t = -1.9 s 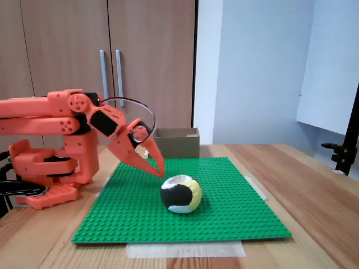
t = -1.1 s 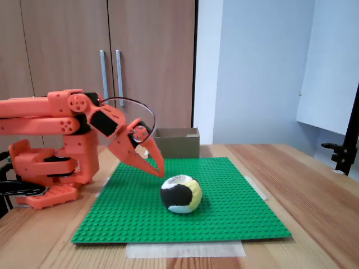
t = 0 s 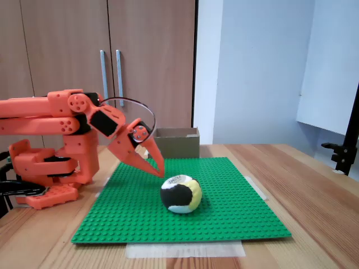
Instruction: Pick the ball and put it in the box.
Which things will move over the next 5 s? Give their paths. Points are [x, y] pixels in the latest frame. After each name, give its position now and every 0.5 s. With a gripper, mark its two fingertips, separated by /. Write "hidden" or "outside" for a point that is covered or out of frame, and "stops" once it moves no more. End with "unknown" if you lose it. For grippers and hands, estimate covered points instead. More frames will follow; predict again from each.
gripper: [166, 181]/[166, 181] [166, 181]/[166, 181] [166, 181]/[166, 181] [166, 181]/[166, 181] [166, 181]/[166, 181] [166, 181]/[166, 181] [166, 172]/[166, 172] [176, 154]/[176, 154] [178, 155]/[179, 154] [174, 169]/[179, 162] [175, 182]/[185, 167]

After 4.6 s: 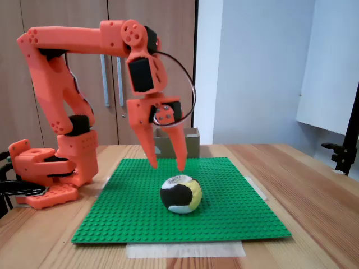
black, white and yellow ball: [181, 194] [181, 194] [180, 194] [183, 188] [188, 178] [200, 159] [202, 116] [186, 103] [174, 105] [174, 114] [175, 122]
gripper: [172, 172]/[179, 163] [177, 184]/[186, 170] [186, 192]/[191, 178] [187, 193]/[190, 181] [191, 190]/[192, 188] [213, 154]/[213, 153] [215, 105]/[214, 104] [193, 97]/[192, 97] [179, 98]/[178, 97] [180, 111]/[179, 111] [180, 116]/[179, 115]

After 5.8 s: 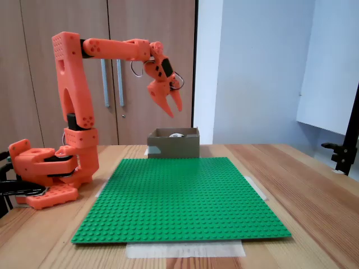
gripper: [179, 113]/[173, 111] [180, 98]/[178, 98] [194, 93]/[194, 93] [193, 110]/[193, 110] [183, 149]/[183, 149] [174, 166]/[174, 166] [170, 173]/[170, 173] [168, 178]/[168, 178] [166, 181]/[166, 181] stops

